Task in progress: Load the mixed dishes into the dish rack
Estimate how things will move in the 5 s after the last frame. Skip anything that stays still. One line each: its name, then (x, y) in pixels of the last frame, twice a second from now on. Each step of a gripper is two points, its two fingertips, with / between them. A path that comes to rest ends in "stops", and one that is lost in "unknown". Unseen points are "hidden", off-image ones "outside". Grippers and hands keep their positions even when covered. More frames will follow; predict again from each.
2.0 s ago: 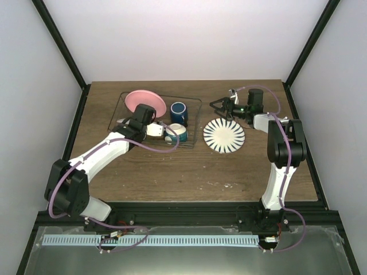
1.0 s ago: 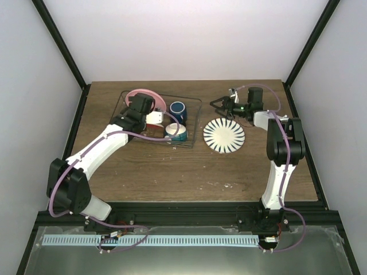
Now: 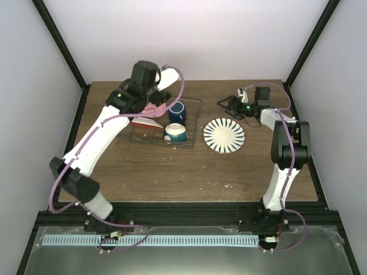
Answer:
white plate with dark blue stripes: (224, 135) (224, 135) (224, 135) (224, 135) (220, 132) (234, 132) (237, 129) (236, 125) (233, 119) (228, 115) (218, 112)
robot's left gripper: (150, 70)/(166, 90) (171, 79)/(189, 92) (180, 86)/(197, 97) (181, 91)/(197, 102) (180, 92)/(197, 103) (173, 93)/(190, 101) (184, 104)/(197, 108) (196, 107)/(208, 109) (199, 109)/(211, 111) (199, 111)/(211, 112) (201, 112)/(210, 113)
robot's right gripper: (218, 103)/(226, 111) (235, 116)/(246, 125) (245, 132)/(254, 138) (238, 140)/(246, 144) (240, 137)/(240, 137) (250, 139)/(251, 140) (257, 138)/(257, 138) (256, 133)/(256, 134) (253, 127)/(253, 127) (246, 121)/(246, 122) (235, 117)/(236, 117)

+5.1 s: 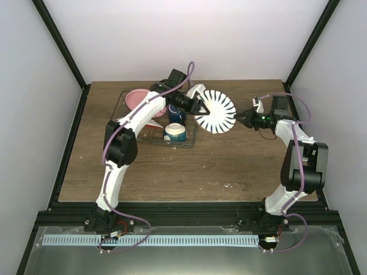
white plate with dark blue stripes: (215, 112) (213, 112) (210, 108) (195, 103) (169, 115) (151, 128) (137, 136) (133, 139) (134, 136) stops
robot's left gripper: (203, 113)/(208, 113) (205, 112)/(206, 112) (200, 111)/(202, 111) (189, 100)/(191, 101) (159, 114)/(160, 116) (151, 133)/(152, 135) (134, 129)/(135, 132) (136, 135)/(136, 137) stops
robot's right gripper: (234, 116)/(234, 117) (233, 117)/(233, 118) (229, 117)/(233, 121) (228, 118)/(233, 124) (227, 115)/(233, 121) (226, 116)/(231, 122) stops

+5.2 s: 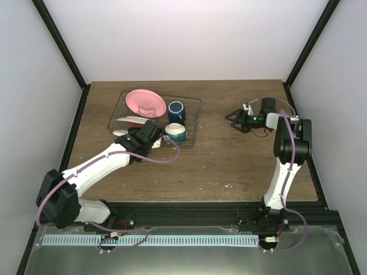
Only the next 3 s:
robot's left gripper: (135, 129)/(134, 136) (134, 114)/(133, 131) (140, 103)/(146, 125) (121, 76)/(139, 91) (119, 71)/(142, 75) (98, 78)/(116, 72) (98, 84)/(117, 79)
robot's right gripper: (225, 118)/(231, 125) (225, 116)/(231, 123) (226, 107)/(234, 115) (228, 110)/(239, 118) (231, 104)/(246, 110) (238, 99)/(255, 105) (239, 102)/(256, 107)

